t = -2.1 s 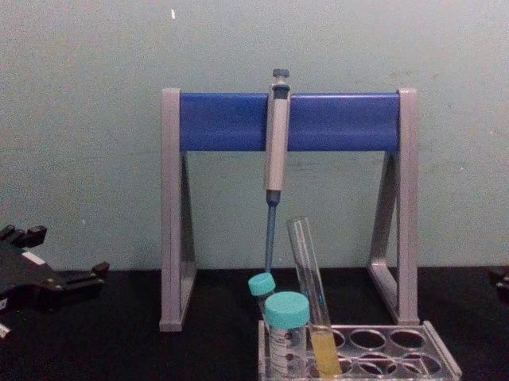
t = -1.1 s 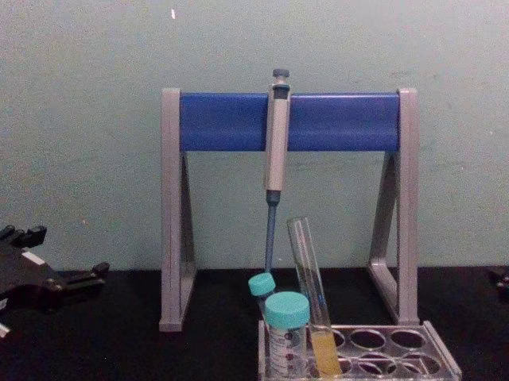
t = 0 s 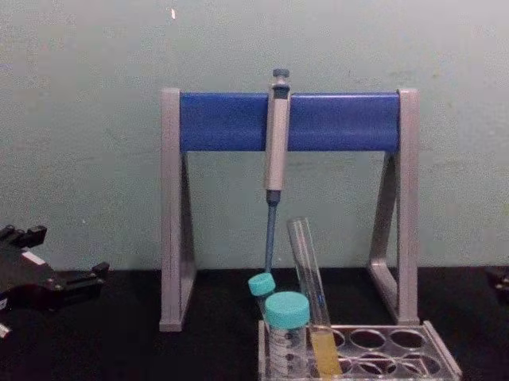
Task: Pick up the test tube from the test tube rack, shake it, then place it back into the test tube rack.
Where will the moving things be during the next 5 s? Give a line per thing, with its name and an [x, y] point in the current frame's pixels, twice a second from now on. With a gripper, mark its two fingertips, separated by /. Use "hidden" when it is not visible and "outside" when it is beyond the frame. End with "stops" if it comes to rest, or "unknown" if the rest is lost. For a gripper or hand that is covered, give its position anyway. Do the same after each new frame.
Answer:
glass test tube with yellow liquid: [317, 314] [317, 314] [317, 314] [317, 314] [317, 314] [317, 314] [317, 314] [317, 314] [319, 313] [324, 307] [332, 293]
robot's right gripper: [494, 274]/outside [458, 276]/outside [389, 278]/[433, 245] [324, 276]/[362, 245] [284, 280]/[323, 251] [271, 287]/[310, 258] [269, 286]/[307, 258] [277, 279]/[299, 262] [287, 274]/[296, 267] [287, 271]/[296, 264] [296, 252]/[306, 245]

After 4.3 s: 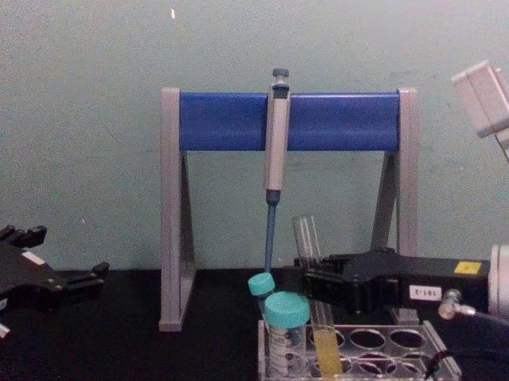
glass test tube with yellow liquid: [321, 313] [328, 298] [338, 273] [349, 232] [352, 220] [356, 209] [362, 202] [357, 199] [351, 197] [344, 195] [386, 202]
robot's right gripper: [287, 274]/[296, 267] [291, 257]/[300, 249] [309, 236]/[318, 228] [322, 180]/[332, 175] [329, 161]/[339, 157] [331, 159]/[341, 154] [331, 153]/[342, 149] [374, 156]/[384, 151] [324, 156]/[334, 152] [320, 146]/[330, 142] [362, 149]/[372, 145]

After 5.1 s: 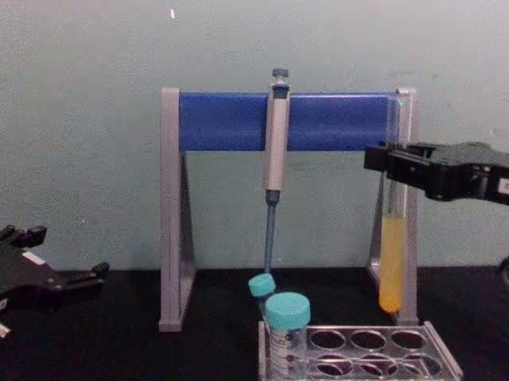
glass test tube with yellow liquid: [394, 203] [361, 215] [347, 201] [346, 204] [346, 206] [345, 205] [357, 195] [360, 200] [350, 217] [344, 238] [343, 252]
robot's right gripper: [369, 153]/[379, 149] [327, 161]/[337, 157] [327, 149]/[337, 146] [350, 148]/[361, 144] [373, 161]/[383, 157] [317, 152]/[328, 148] [339, 145]/[350, 142] [338, 148]/[349, 144] [325, 159]/[335, 154] [317, 184]/[326, 178] [317, 200]/[327, 194]

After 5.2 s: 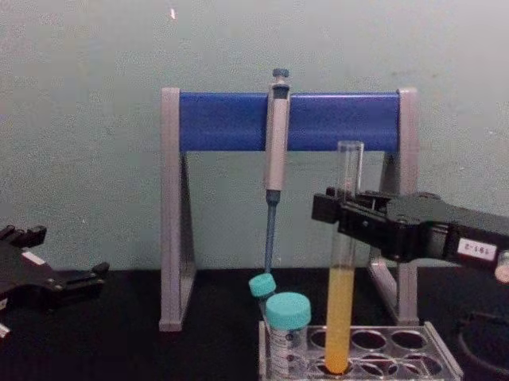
glass test tube with yellow liquid: [343, 257] [339, 275] [335, 293] [333, 309] [330, 315] [326, 314] stops
robot's right gripper: [318, 202]/[327, 197] [312, 224]/[321, 217] [307, 253]/[317, 246] [304, 272]/[314, 265] [304, 274]/[315, 267] [291, 280]/[322, 258] [287, 285]/[329, 255] [315, 194]/[359, 170] [458, 185]/outside [469, 318]/outside [465, 345]/outside

